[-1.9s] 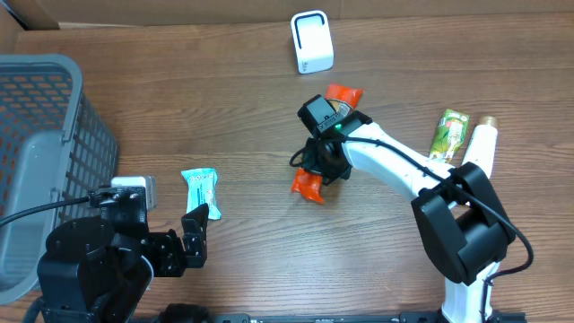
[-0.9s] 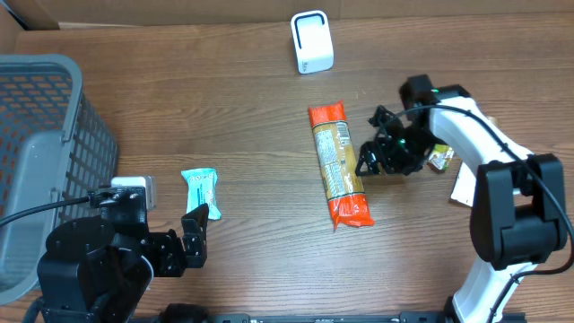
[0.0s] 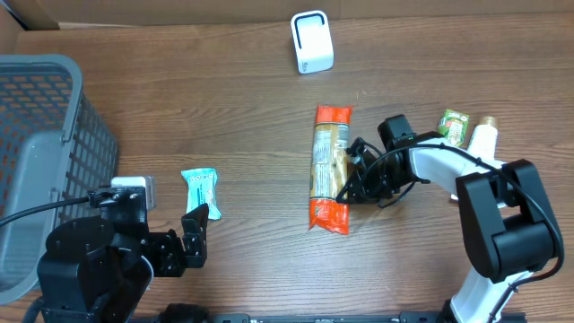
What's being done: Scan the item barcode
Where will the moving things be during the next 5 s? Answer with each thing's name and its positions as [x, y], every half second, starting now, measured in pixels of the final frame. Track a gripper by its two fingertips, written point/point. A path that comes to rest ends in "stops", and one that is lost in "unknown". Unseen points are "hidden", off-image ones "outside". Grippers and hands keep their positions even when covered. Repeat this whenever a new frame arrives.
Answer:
orange-ended spaghetti packet: [330, 169] [330, 170] [331, 171] [331, 171] [334, 171] [340, 169] [337, 161] [329, 137] [345, 84] [337, 27] [338, 18]
right gripper: [339, 199]/[346, 196] [329, 209]/[343, 205] [320, 218]/[339, 214] [312, 217]/[340, 212] [320, 205]/[351, 200] [338, 200]/[363, 195] [339, 191]/[356, 190] [330, 175]/[339, 177] [343, 122]/[355, 128] [341, 43]/[356, 51] [345, 29]/[361, 36]

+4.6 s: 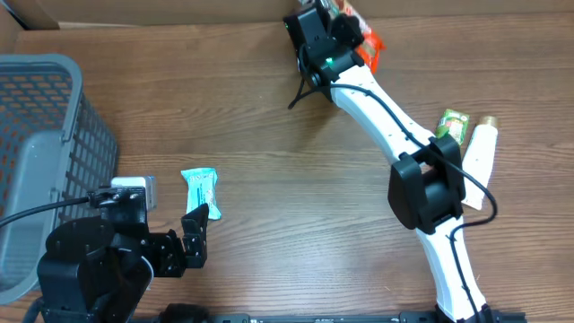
orange-ended spaghetti packet: [335, 16] [339, 19] [342, 22] [354, 27] [400, 43] [446, 107] [464, 140] [468, 144] stops
right gripper: [341, 27]/[356, 36] [346, 29]/[362, 37] [350, 32]/[369, 37] [362, 39]/[381, 43] [398, 66]/[414, 71] [434, 129]/[448, 135] [445, 144]/[471, 163] [398, 103]/[411, 108] [306, 123]/[314, 125] [274, 145]/[282, 147] [258, 162]/[267, 164]

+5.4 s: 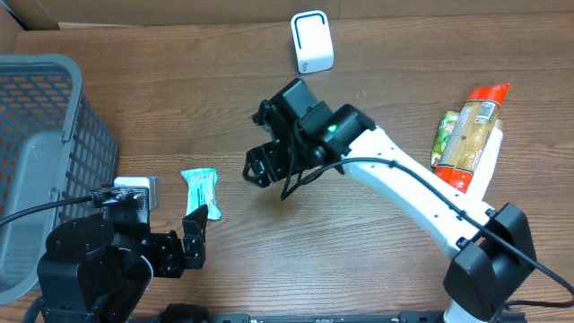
small teal packet: [201, 194] [201, 194] [201, 194] [201, 194] [199, 192] [195, 188] [193, 185] [196, 183] [211, 178] [276, 170] [318, 161]
left gripper: [205, 205]/[205, 219] [183, 207]/[184, 221] [170, 208]/[171, 223] stops
right gripper: [246, 176]/[255, 178] [222, 188]/[232, 196] [200, 202]/[212, 214] [186, 217]/[200, 230] [182, 221]/[198, 235] [188, 211]/[205, 226] [190, 198]/[206, 212] [181, 187]/[196, 199] [199, 181]/[211, 189] [266, 167]/[279, 172] [307, 148]/[317, 149]

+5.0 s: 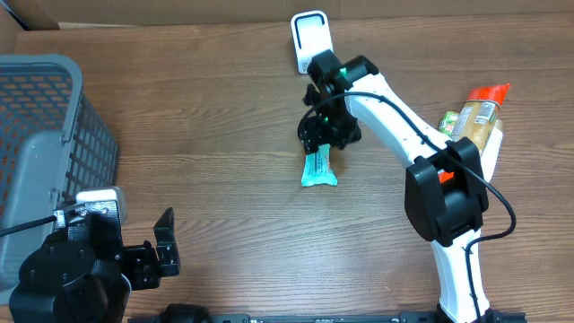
small teal packet: [318, 161] [319, 162] [319, 163] [320, 164] [321, 166] [321, 167] [321, 167] [325, 168] [329, 169] [315, 179] [297, 187]
right gripper: [307, 148]/[317, 149] [308, 151]/[322, 152] [309, 154]/[326, 156] [307, 158]/[328, 160] [295, 167]/[318, 167] [295, 170]/[316, 172] [296, 176]/[315, 178] [299, 180]/[318, 181] [303, 184]/[321, 184] [298, 184]/[312, 185] [291, 182]/[300, 184]

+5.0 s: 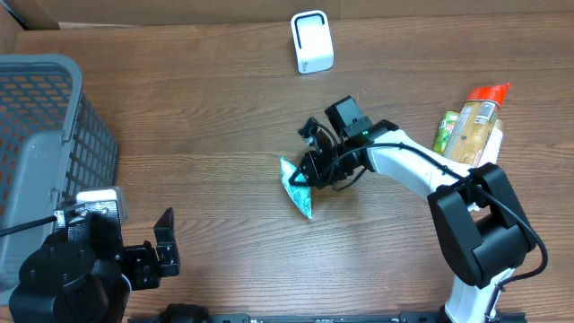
small teal packet: [297, 187] [290, 193] [283, 200] [275, 206] [291, 200] stops
right gripper: [291, 182]/[300, 184] [284, 188]/[293, 189] [278, 195]/[287, 195] [272, 201]/[281, 200] [286, 196]/[295, 195] [289, 174]/[296, 181] [241, 223]/[269, 223] [245, 225]/[275, 208] [249, 227]/[280, 193] [256, 229]/[285, 188] [265, 231]/[289, 188]

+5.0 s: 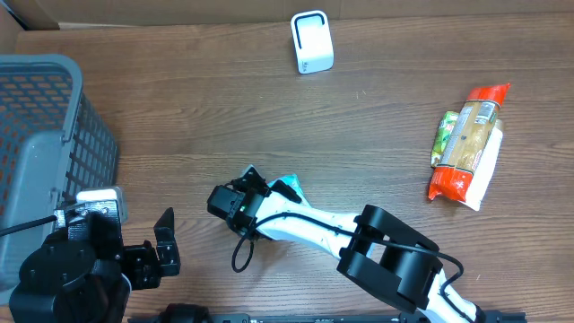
small teal packet: [290, 203] [271, 199] [276, 203] [288, 207] [302, 201] [289, 209] stops
right gripper: [265, 231]/[289, 188] [258, 201]/[271, 192] [266, 196]/[276, 196] [280, 200]/[289, 199] [295, 193]/[303, 192] [300, 182]/[308, 182] [304, 174]/[312, 174] [309, 168]/[317, 167] [313, 165]/[321, 164] [312, 170]/[319, 169] [300, 183]/[307, 183]

